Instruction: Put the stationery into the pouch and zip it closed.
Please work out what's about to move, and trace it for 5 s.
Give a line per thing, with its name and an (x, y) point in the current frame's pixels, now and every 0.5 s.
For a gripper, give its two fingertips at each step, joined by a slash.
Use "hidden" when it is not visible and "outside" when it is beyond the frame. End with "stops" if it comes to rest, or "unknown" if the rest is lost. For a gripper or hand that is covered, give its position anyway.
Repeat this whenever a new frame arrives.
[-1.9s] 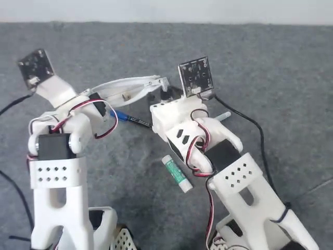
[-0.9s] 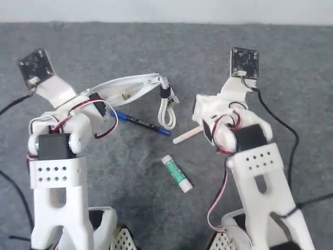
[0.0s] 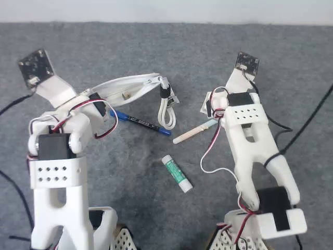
pastel highlighter pen: (202, 128) (202, 128) (203, 129) (203, 130) (200, 133) (202, 135) (204, 137) (207, 142) (198, 155) (192, 148) (178, 144)
right gripper: (212, 109)/(232, 115) (214, 108)/(232, 117) (216, 109)/(228, 116) (215, 109)/(222, 114) (210, 110)/(217, 114) (212, 110)/(219, 114) (214, 109)/(221, 114) (217, 111)/(225, 116) (206, 125)/(214, 128) (198, 118)/(208, 121) (189, 116)/(200, 118)

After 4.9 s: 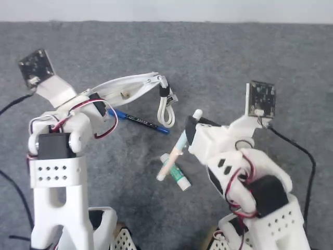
pastel highlighter pen: (180, 145) (171, 137) (168, 130) (172, 124) (178, 115) (185, 112) (190, 107) (173, 92) (152, 83) (135, 90) (118, 96)
right gripper: (189, 117)/(200, 119) (188, 114)/(199, 116) (190, 112)/(202, 114) (194, 110)/(206, 110) (201, 108)/(211, 103) (215, 113)/(223, 105) (221, 113)/(229, 104) (193, 90)/(204, 83) (165, 77)/(178, 71) (146, 89)/(161, 78) (128, 100)/(144, 85)

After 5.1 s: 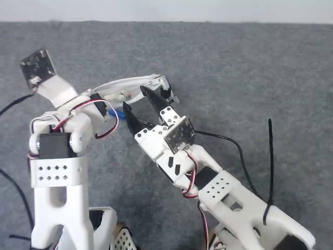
white zipper pouch: (122, 92) (117, 92) (115, 92) (107, 89) (99, 87) stops
pastel highlighter pen: (114, 97) (111, 97) (110, 97) (102, 96) (94, 95) stops
left gripper: (97, 102)/(100, 105) (92, 102)/(95, 104) (90, 102)/(93, 104) (80, 101)/(83, 104) (71, 100)/(75, 103) stops
right gripper: (124, 102)/(140, 86) (132, 114)/(149, 97) (146, 133)/(164, 116) (154, 151)/(172, 135) (157, 164)/(176, 149) (161, 172)/(181, 158) (163, 173)/(180, 161) (165, 171)/(177, 164) (166, 171)/(176, 165) (166, 171)/(176, 165) (162, 165)/(173, 159)

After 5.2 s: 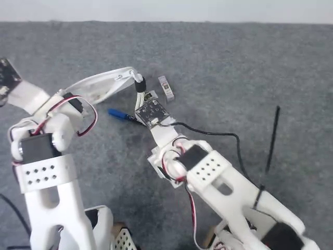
white zipper pouch: (99, 87) (99, 87) (99, 87) (104, 87) (111, 88) stops
green and white glue stick: hidden (158, 147) (156, 143) (156, 138) (155, 134) (155, 127) (155, 121) (149, 115) (142, 110) (138, 101) (136, 90)
left gripper: (72, 100)/(75, 103) (72, 100)/(75, 103) (72, 100)/(75, 103) (78, 100)/(81, 103) (86, 101)/(89, 103) stops
right gripper: (161, 162)/(171, 156) (150, 148)/(162, 140) (146, 137)/(158, 129) (146, 133)/(160, 124) (145, 129)/(160, 120) (146, 122)/(163, 113) (146, 115)/(165, 105) (140, 110)/(162, 99) (133, 106)/(157, 93) (130, 97)/(154, 84) (129, 84)/(152, 72)

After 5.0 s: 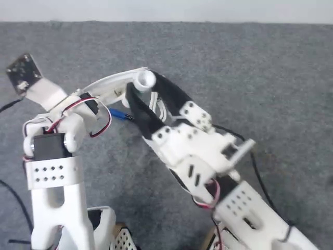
white zipper pouch: (112, 88) (115, 91) (116, 93) (117, 95) (117, 94) (115, 92) (112, 90) (107, 92) (93, 92) (80, 92) (67, 92)
green and white glue stick: (136, 89) (119, 84) (117, 87) (119, 95) (119, 97) (118, 97) (114, 95) (110, 98) (94, 100) (77, 101) (61, 103)
left gripper: (88, 101)/(91, 104) (88, 101)/(91, 104) (89, 101)/(92, 104) (89, 102)/(93, 105) (89, 103)/(93, 105) (89, 103)/(92, 106) (85, 103)/(88, 106) (79, 103)/(82, 106) (67, 106)/(70, 108) (55, 108)/(58, 110) (43, 110)/(46, 112)
right gripper: (129, 83)/(152, 71) (109, 78)/(126, 69) (107, 83)/(121, 74) (110, 92)/(122, 83) (110, 95)/(121, 86) (110, 97)/(121, 87) (123, 104)/(141, 88) (156, 85)/(175, 77) (157, 90)/(176, 82) (159, 95)/(177, 87) (160, 100)/(178, 92)

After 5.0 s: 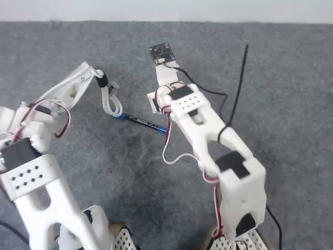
white zipper pouch: (67, 92) (67, 92) (67, 92) (67, 92) (67, 92) (67, 92) (67, 92) (67, 92) (73, 90) (86, 89) (94, 88)
green and white glue stick: (61, 103) (61, 103) (61, 103) (61, 103) (61, 103) (61, 103) (61, 103) (61, 103) (69, 101) (88, 95) (101, 91)
small lilac eraser: hidden hidden hidden hidden hidden (174, 115) (170, 120) (169, 119) (161, 125) (152, 122) (147, 119)
left gripper: (43, 110)/(46, 112) (43, 110)/(46, 112) (43, 110)/(46, 112) (43, 110)/(46, 112) (43, 110)/(46, 112) (43, 110)/(46, 112) (43, 110)/(46, 112) (43, 110)/(46, 112) (50, 107)/(53, 109) (65, 104)/(68, 106) (74, 102)/(77, 105)
right gripper: (160, 99)/(177, 92) (163, 102)/(179, 95) (166, 104)/(180, 98) (168, 107)/(181, 102) (169, 114)/(181, 109) (168, 118)/(178, 113) (165, 123)/(175, 118) (163, 121)/(173, 116) (155, 128)/(166, 122) (147, 126)/(158, 120) (143, 123)/(153, 117)

